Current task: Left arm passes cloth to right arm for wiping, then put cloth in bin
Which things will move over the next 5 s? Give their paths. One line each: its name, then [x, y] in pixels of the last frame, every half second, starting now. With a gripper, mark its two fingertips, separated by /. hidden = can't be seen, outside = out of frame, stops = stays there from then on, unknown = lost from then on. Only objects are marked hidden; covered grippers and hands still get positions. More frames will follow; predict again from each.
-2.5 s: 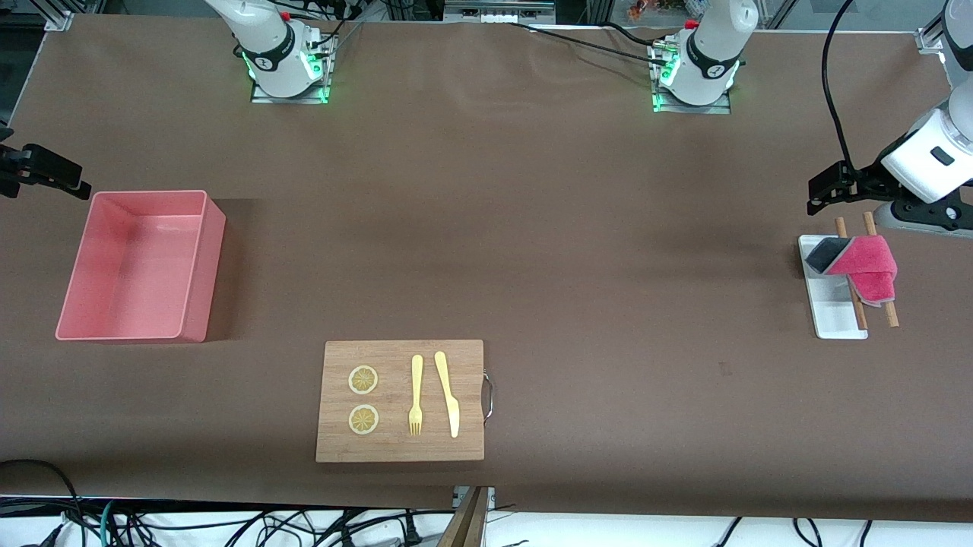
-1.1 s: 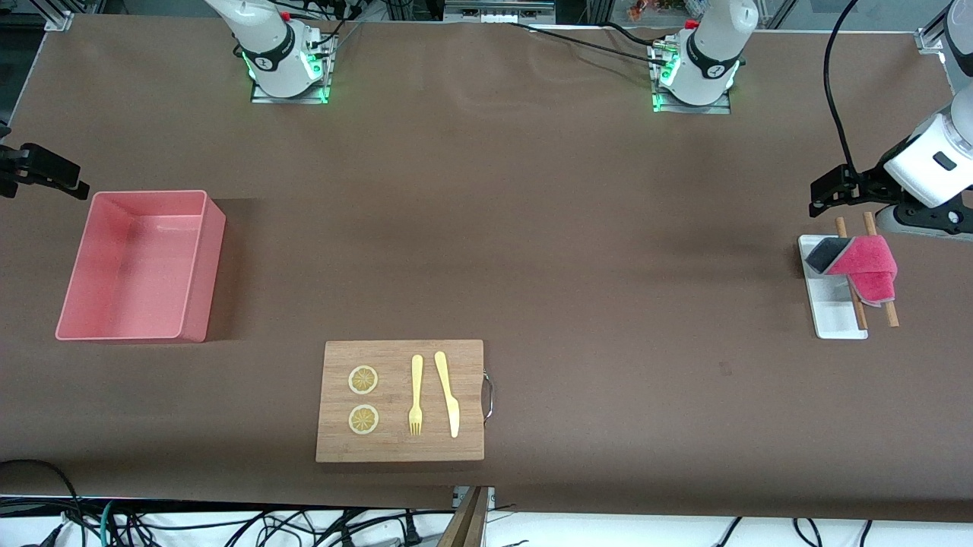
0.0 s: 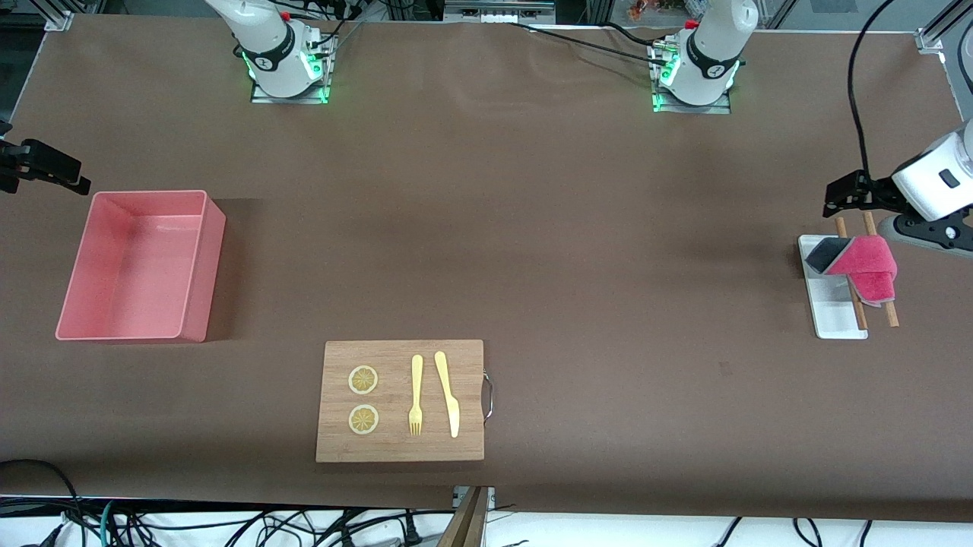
pink cloth: [861, 264] [861, 264] [861, 264] [861, 264] [860, 264] [859, 264] [846, 265] [805, 269] [744, 273] [644, 256] [533, 244]
robot's left gripper: [828, 211]/[888, 226] [879, 240]/[932, 273] [870, 283]/[898, 326] [862, 282]/[882, 324] [867, 284]/[880, 316] [867, 297]/[869, 302] [876, 295]/[876, 296] [868, 251]/[868, 252] [778, 236]/[778, 236] [679, 207]/[679, 207] [549, 181]/[549, 181]
robot's right gripper: [19, 187]/[85, 189] [19, 188]/[85, 190] [19, 188]/[85, 190] [19, 188]/[85, 190] [21, 189]/[88, 190] [21, 189]/[88, 190] [21, 189]/[88, 190] [21, 189]/[88, 190] [47, 206]/[109, 208] [121, 234]/[172, 241] [225, 258]/[267, 277]

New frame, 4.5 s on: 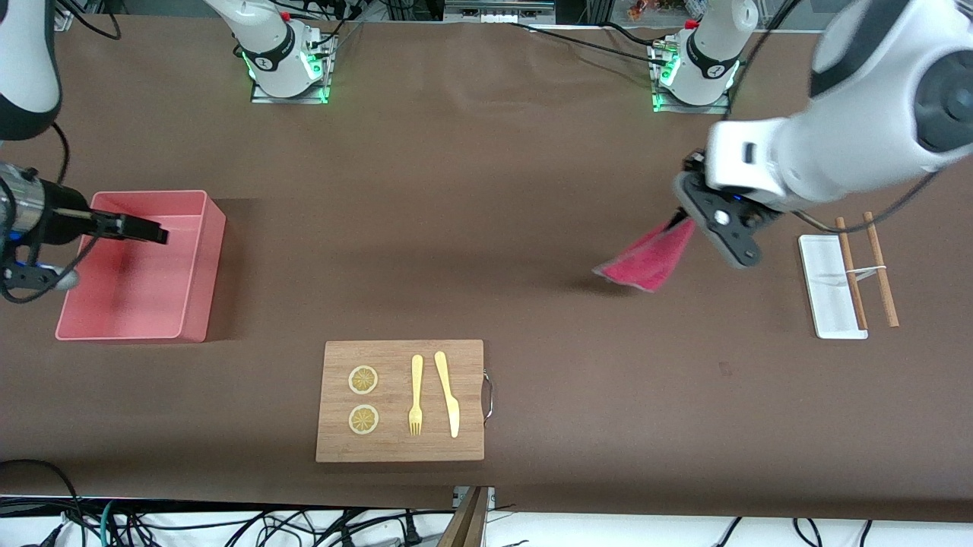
pink cloth: [648, 257] [537, 245] [502, 199] [481, 206] [486, 201] [488, 202] [490, 200] [494, 195] [487, 223] [471, 257] [453, 263]
robot's left gripper: [684, 208]/[684, 208] [552, 182]/[552, 182] [497, 146]/[497, 147] [478, 139]/[478, 140] [478, 140]/[478, 141] [479, 141]/[479, 142] [480, 142]/[480, 143] [482, 142]/[482, 143] [482, 141]/[483, 144] [480, 116]/[495, 160] [571, 113]/[601, 167]
robot's right gripper: [117, 233]/[168, 240] [222, 258]/[264, 276] [298, 270]/[334, 296] [372, 268]/[407, 295] [413, 247]/[444, 278] [442, 228]/[473, 260] [456, 228]/[479, 252] [474, 232]/[474, 232] [477, 230]/[477, 231] [463, 241]/[464, 242] [423, 246]/[424, 246]

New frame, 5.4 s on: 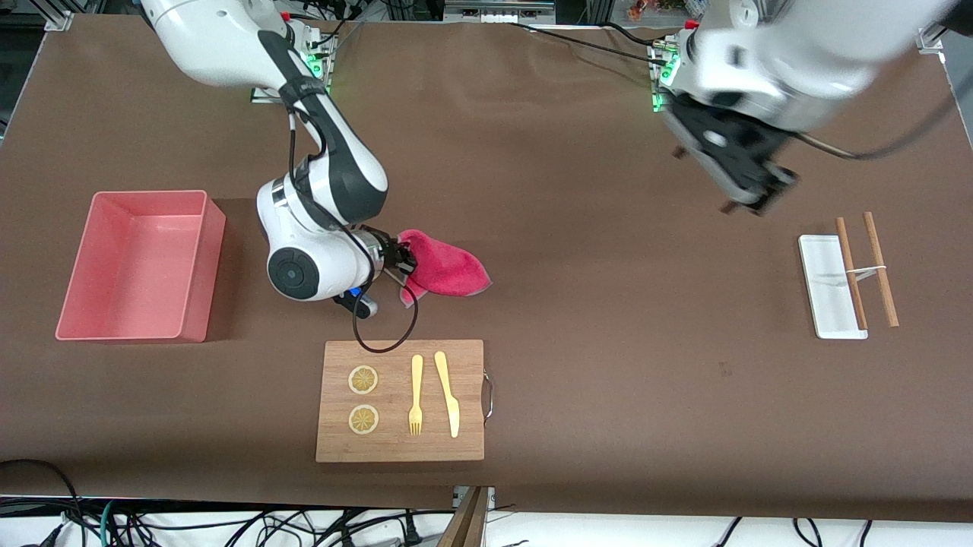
pink cloth: [441, 267] [415, 266] [352, 271] [296, 278] [290, 281] [327, 285] [377, 294] [433, 295] [438, 285] [403, 287] [346, 286]
robot's left gripper: [684, 156]/[729, 206] [798, 232]/[843, 274] [782, 243]/[838, 269] [776, 246]/[832, 272] [785, 259]/[845, 282] [813, 232]/[878, 249] [810, 223]/[874, 240] stops
robot's right gripper: [402, 246]/[403, 246] [351, 262]/[352, 262] [277, 276]/[278, 276] [220, 280]/[220, 280] [234, 287]/[235, 287] [311, 293]/[312, 293] [384, 291]/[385, 292] [446, 284]/[447, 284] [434, 290]/[435, 291] [344, 285]/[344, 285] [279, 284]/[279, 284]

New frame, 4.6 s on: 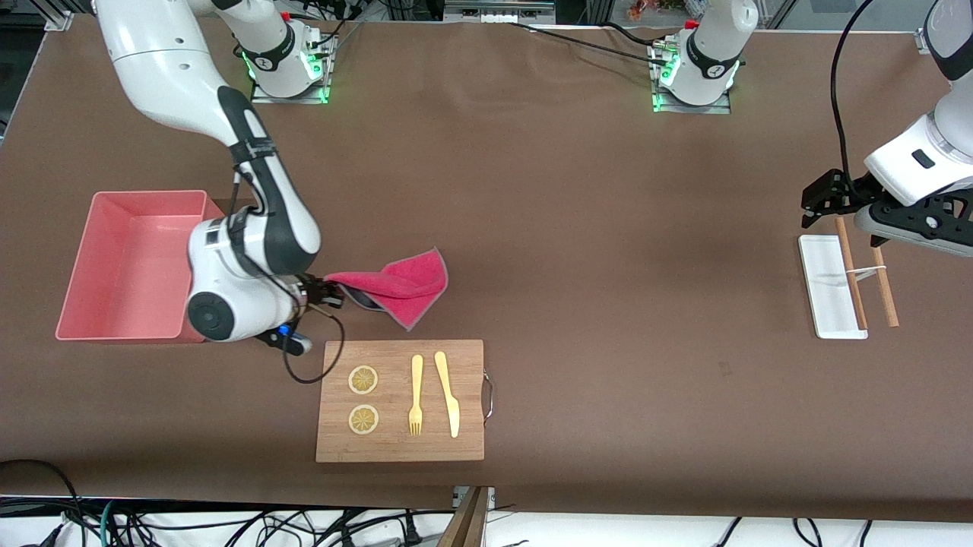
pink cloth: [398, 287] [339, 286] [282, 286] [205, 259] [126, 235] [109, 236] [133, 253] [158, 270] [167, 272] stops
robot's right gripper: [334, 284]/[334, 284] [271, 285]/[272, 285] [214, 279]/[215, 279] [150, 234]/[151, 234] [49, 199]/[50, 199] [50, 218]/[51, 218] [100, 254]/[101, 254] [143, 265]/[144, 265] [142, 274]/[155, 273] [64, 263]/[112, 259] [27, 224]/[83, 215]

